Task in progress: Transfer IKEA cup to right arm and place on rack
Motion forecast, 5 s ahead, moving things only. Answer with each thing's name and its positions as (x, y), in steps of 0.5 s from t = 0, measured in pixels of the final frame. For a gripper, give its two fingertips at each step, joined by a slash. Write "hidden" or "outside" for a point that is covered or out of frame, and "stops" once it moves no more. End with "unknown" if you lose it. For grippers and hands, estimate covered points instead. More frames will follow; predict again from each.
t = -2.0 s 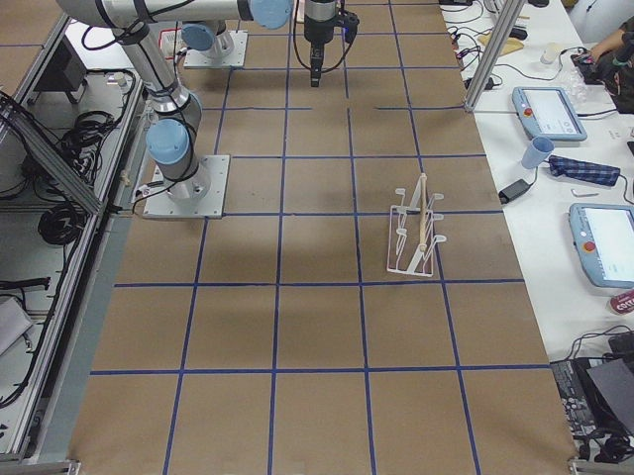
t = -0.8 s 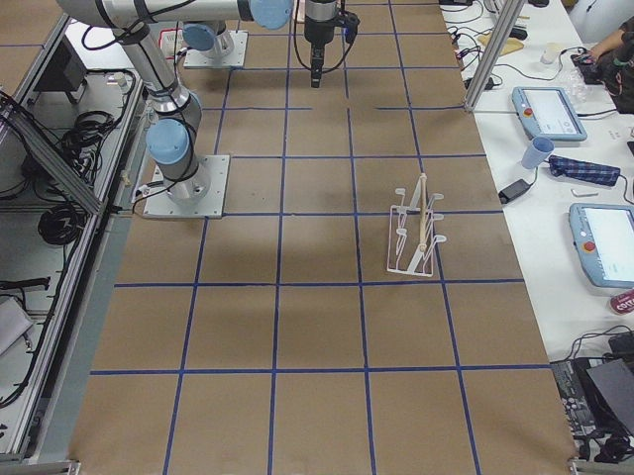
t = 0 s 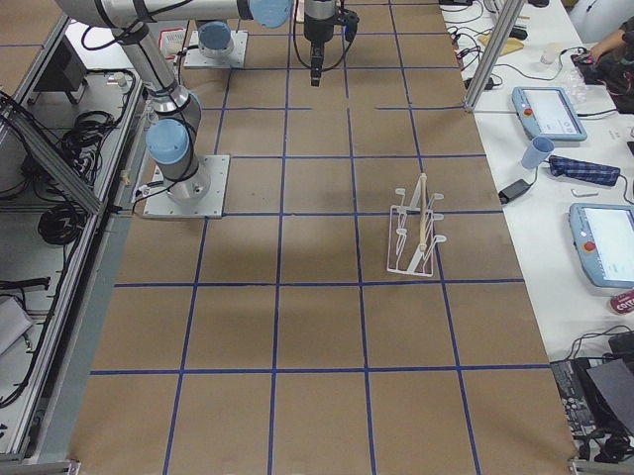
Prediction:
robot's right gripper: (317, 66)/(315, 85) (317, 67)/(315, 86) (317, 59)/(315, 81) (319, 54)/(317, 77) (324, 28)/(322, 55) (327, 1)/(325, 32) outside/(329, 25) outside/(338, 30) outside/(341, 24) outside/(339, 23) outside/(342, 20)

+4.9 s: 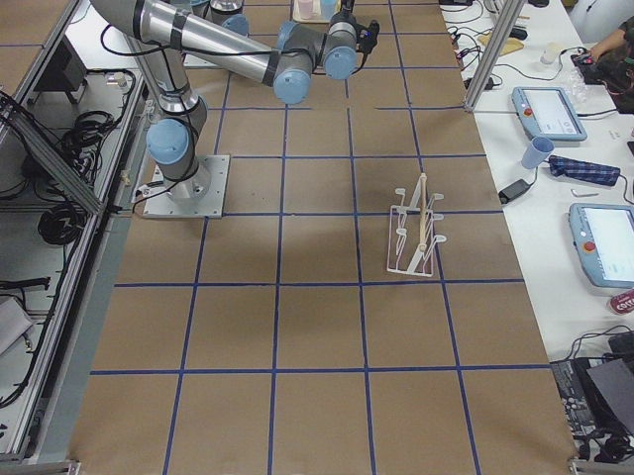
robot's left gripper: outside outside outside outside outside stops
robot's right gripper: outside/(342, 21) outside/(344, 20) outside/(347, 24) outside/(346, 26) outside/(344, 19) outside/(344, 14) outside/(344, 10) outside/(344, 9) outside/(340, 14) outside/(337, 10) outside/(336, 7)

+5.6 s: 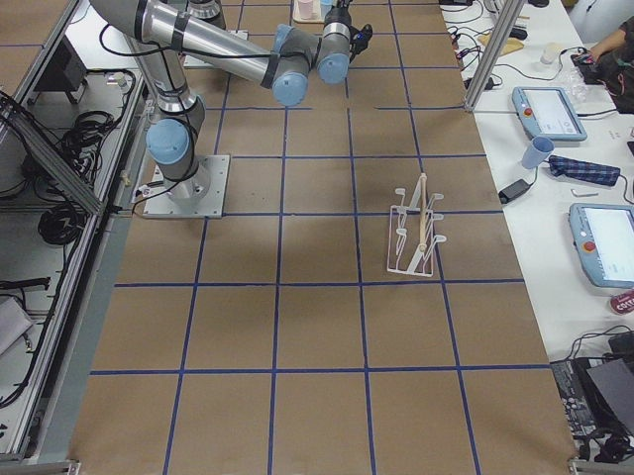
white IKEA cup: hidden hidden hidden hidden (352, 28) (352, 74) (361, 119) (372, 147) (382, 163) (392, 178) (395, 186)
robot's left gripper: outside (342, 5)/outside (337, 2)/outside outside outside outside outside outside outside stops
robot's right gripper: outside/(337, 3) outside/(337, 3) outside outside/(348, 8) (361, 25)/(351, 45) (361, 61)/(352, 82) (359, 100)/(358, 119) (378, 138)/(381, 156) (389, 157)/(395, 173) (395, 167)/(400, 184) (397, 172)/(402, 189)

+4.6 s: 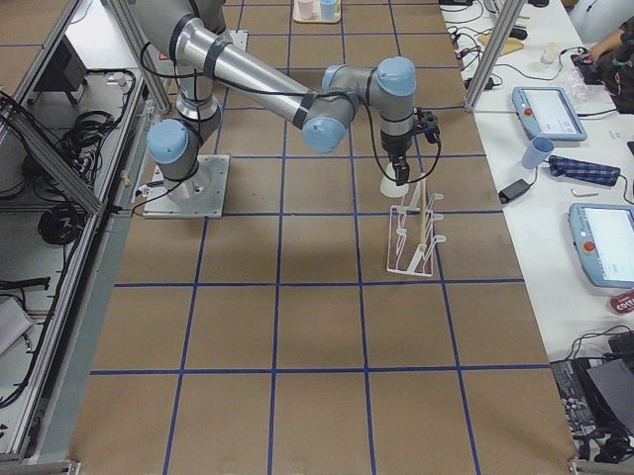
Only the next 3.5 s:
white IKEA cup: (394, 182) (395, 188) (396, 193) (396, 197) stops
robot's right gripper: (395, 168)/(401, 185) (398, 173)/(403, 190) (398, 180)/(403, 197) (397, 185)/(401, 203) (396, 182)/(402, 204) (379, 152)/(384, 177) (358, 104)/(358, 127) (341, 72)/(340, 92)

